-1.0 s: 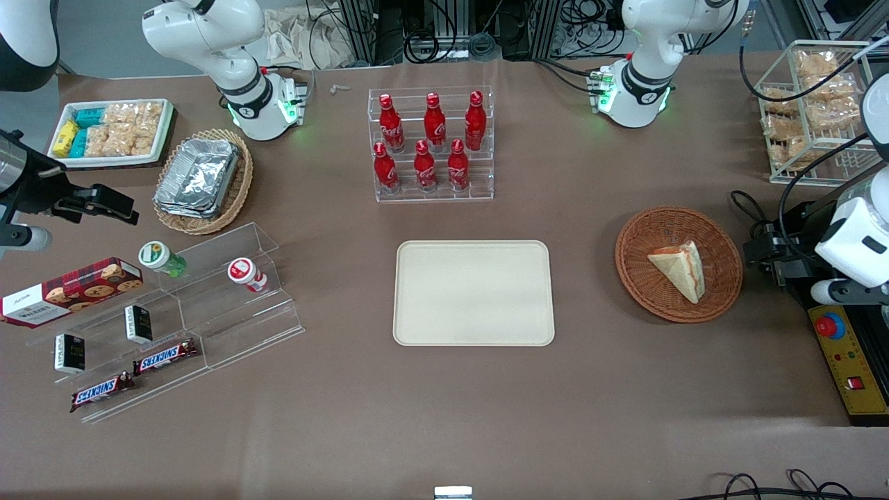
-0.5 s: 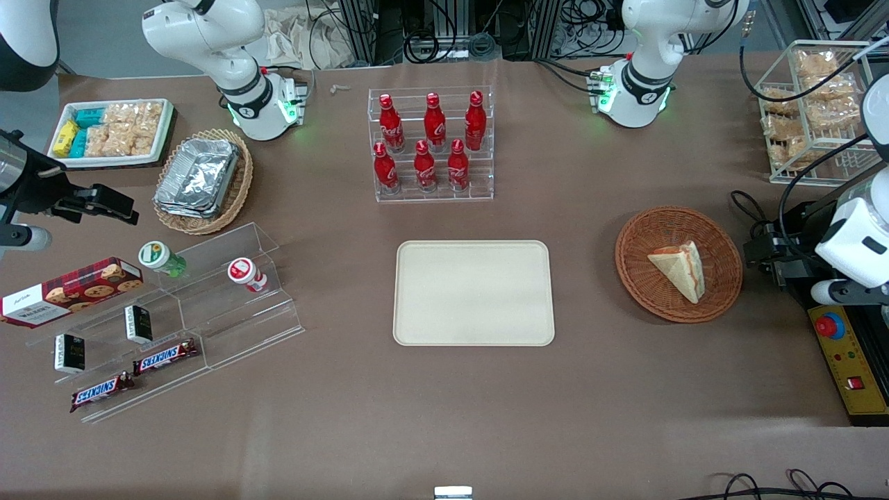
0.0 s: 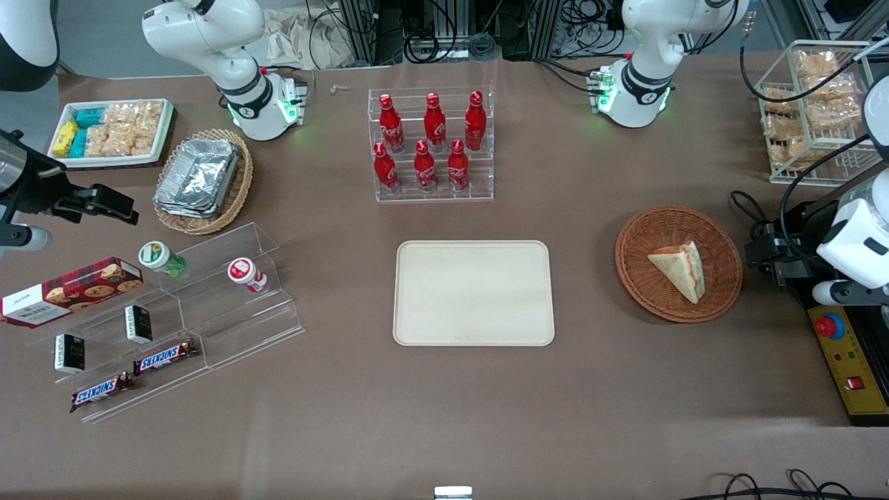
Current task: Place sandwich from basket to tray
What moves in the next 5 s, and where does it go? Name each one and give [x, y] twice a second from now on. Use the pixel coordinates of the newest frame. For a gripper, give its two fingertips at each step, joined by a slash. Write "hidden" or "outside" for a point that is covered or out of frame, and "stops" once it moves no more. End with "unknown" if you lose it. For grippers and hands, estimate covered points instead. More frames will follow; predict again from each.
gripper: [750, 265]/[808, 262] [747, 264]/[806, 261] [742, 258]/[798, 254] [716, 253]/[764, 244] [692, 255]/[734, 241] [678, 254]/[716, 238] [675, 261]/[711, 244] [676, 264]/[709, 247] [670, 267]/[701, 251] [669, 272]/[679, 266] [682, 269]/[687, 265]

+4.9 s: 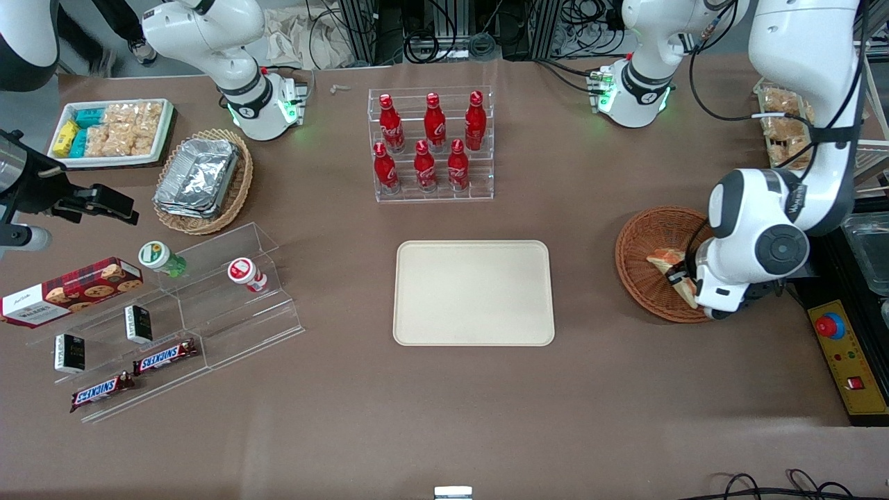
triangular sandwich: [679, 274] [697, 272] [659, 266] [613, 265] [564, 274] hidden hidden [529, 294] stops
gripper: [678, 269]/[684, 266] [698, 266]/[705, 263] [658, 259]/[665, 257] [609, 259]/[617, 257] [554, 273]/[561, 273] [534, 281]/[541, 281] [527, 282]/[533, 282] [521, 282]/[546, 282] [578, 290]/[622, 283] [671, 298]/[718, 287] [740, 279]/[795, 276]

